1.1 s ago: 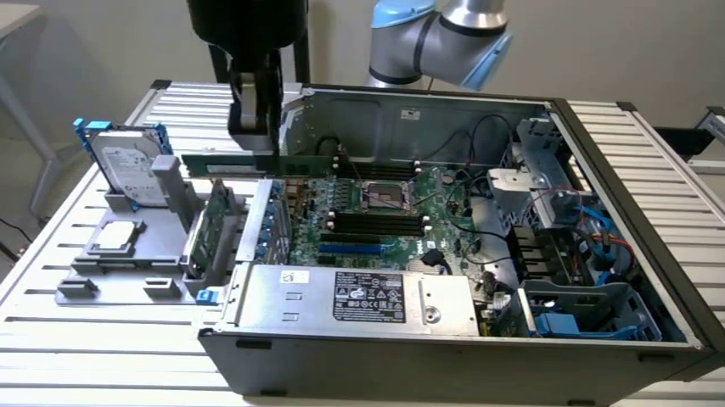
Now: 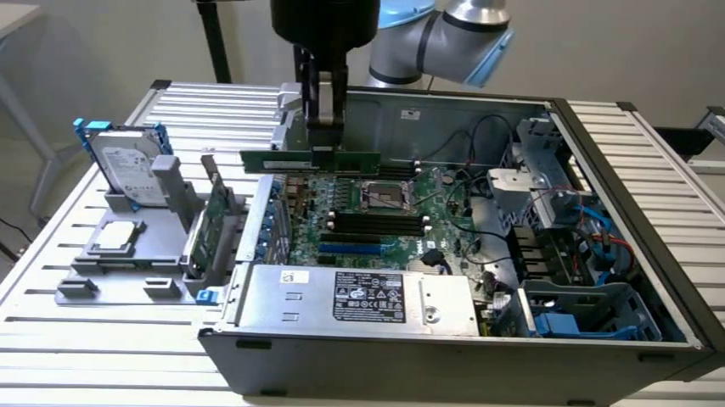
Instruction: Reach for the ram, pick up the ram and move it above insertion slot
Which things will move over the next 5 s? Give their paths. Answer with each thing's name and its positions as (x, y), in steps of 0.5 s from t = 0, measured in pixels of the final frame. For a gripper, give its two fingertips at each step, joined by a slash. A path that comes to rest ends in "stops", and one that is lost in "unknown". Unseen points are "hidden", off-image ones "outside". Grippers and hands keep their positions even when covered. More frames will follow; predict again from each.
green RAM stick: (310, 163) (330, 158) (345, 153) (357, 148) (367, 142) (375, 138) (383, 133) (385, 131) (387, 129) stops
black robot gripper: (323, 166)/(324, 159) (343, 161)/(344, 155) (357, 157)/(358, 151) (369, 153)/(370, 146) (380, 147)/(381, 140) (388, 142)/(389, 135) (395, 137)/(396, 131) (397, 134)/(399, 129) (399, 133)/(400, 127) stops

